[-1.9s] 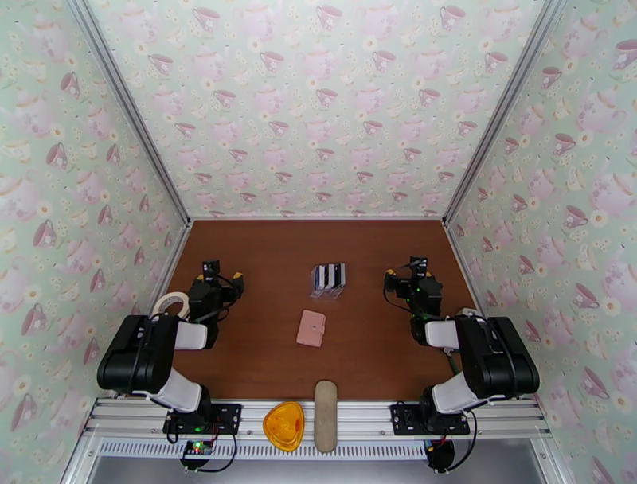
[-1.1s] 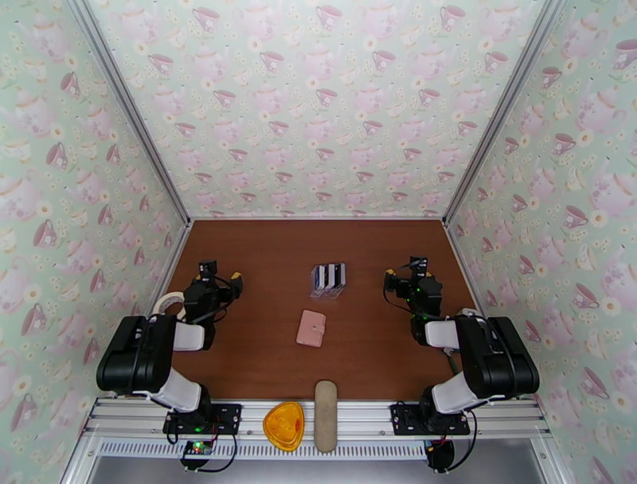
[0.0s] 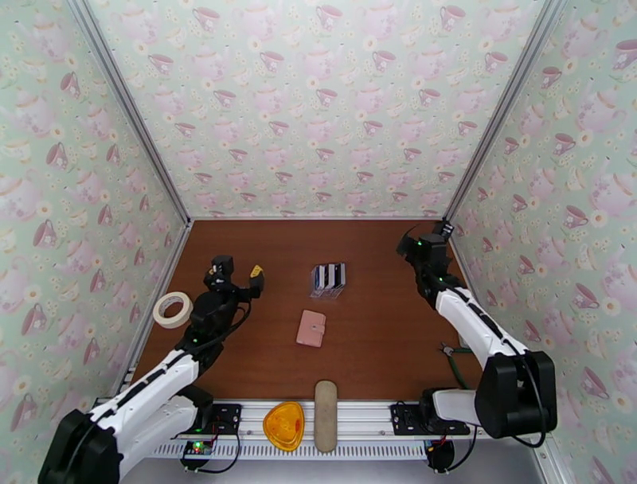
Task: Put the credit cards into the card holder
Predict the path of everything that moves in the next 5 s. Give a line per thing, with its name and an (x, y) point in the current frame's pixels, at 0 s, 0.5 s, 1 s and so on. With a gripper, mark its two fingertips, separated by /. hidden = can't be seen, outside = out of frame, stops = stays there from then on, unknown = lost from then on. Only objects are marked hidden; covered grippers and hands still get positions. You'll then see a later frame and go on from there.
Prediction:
left gripper: (212, 272)/(258, 267) (225, 278)/(273, 273) (248, 296)/(281, 294) (270, 314)/(290, 316) (289, 329)/(297, 333) (294, 329)/(299, 334) (294, 329)/(300, 334) (297, 328)/(302, 332) stops
right gripper: (401, 251)/(439, 256) (333, 291)/(361, 297) (322, 304)/(347, 309) (311, 317)/(332, 321) (302, 328)/(321, 331) (304, 328)/(322, 331) (304, 329)/(321, 332) (304, 328)/(321, 331) (310, 327)/(324, 330) (316, 327)/(326, 330) (320, 328)/(329, 331)

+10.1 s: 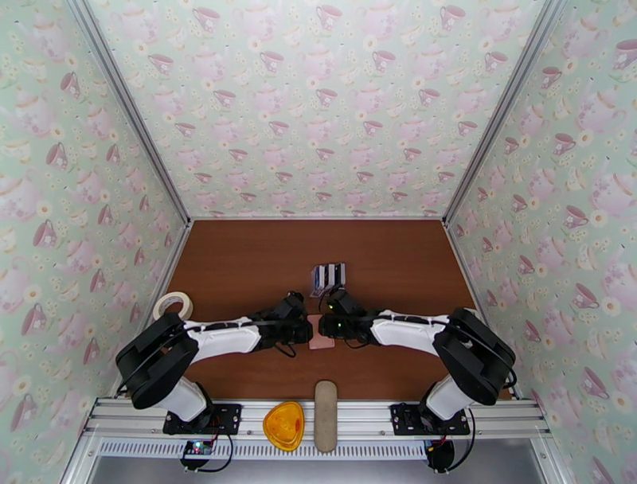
pink card holder wallet: (321, 332) (320, 332) (320, 330) (320, 329) (320, 329) (320, 329) (318, 327) (313, 326) (308, 325) stops
left gripper: (310, 330)/(313, 333) (306, 328)/(309, 331) (306, 324)/(309, 327) (304, 322)/(307, 325) (302, 322)/(305, 325) (301, 324)/(304, 327) (297, 324)/(300, 327) (290, 325)/(294, 328) (284, 324)/(289, 327) stops
right gripper: (320, 327)/(322, 331) (320, 327)/(322, 331) (317, 325)/(320, 329) (317, 322)/(320, 326) (317, 322)/(320, 326) (314, 323)/(317, 327) (306, 318)/(309, 322) (296, 317)/(299, 321) (290, 313)/(293, 317) (288, 308)/(291, 312) (292, 304)/(295, 308)

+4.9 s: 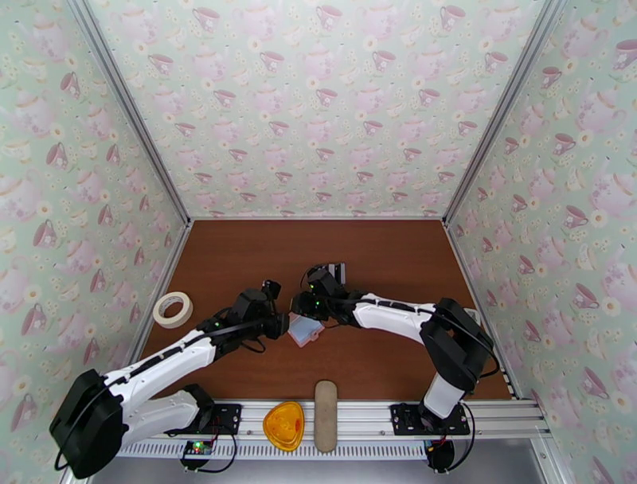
left gripper: (284, 321)/(289, 325) (289, 319)/(293, 323) (288, 318)/(291, 321) (284, 325)/(287, 328) (281, 332)/(284, 335) (279, 334)/(282, 337) (276, 332)/(279, 335) (275, 330)/(278, 333) (280, 327)/(283, 330) (287, 326)/(290, 329) (291, 326)/(294, 329)
right gripper: (292, 305)/(295, 309) (294, 303)/(297, 307) (299, 305)/(302, 309) (300, 311)/(302, 315) (301, 317)/(303, 321) (308, 321)/(310, 325) (314, 322)/(316, 326) (315, 320)/(317, 324) (317, 319)/(320, 323) (321, 315)/(323, 319) (309, 316)/(311, 320)

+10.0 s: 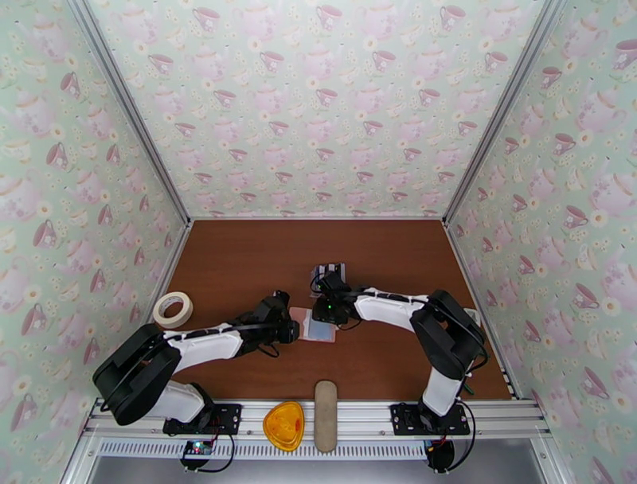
left gripper: (296, 329)/(299, 332) (296, 328)/(300, 332) (298, 327)/(304, 332) (297, 327)/(303, 332) (296, 327)/(302, 332) (296, 327)/(301, 331) (296, 326)/(301, 330) (296, 322)/(303, 326) (297, 319)/(304, 324) (288, 316)/(297, 320) (289, 317)/(299, 321)
right gripper: (313, 316)/(316, 320) (310, 316)/(313, 320) (306, 316)/(309, 320) (304, 316)/(307, 320) (302, 314)/(305, 318) (302, 311)/(305, 315) (304, 312)/(307, 316) (304, 312)/(307, 316) (304, 312)/(307, 316) (296, 306)/(299, 310) (298, 310)/(301, 314)

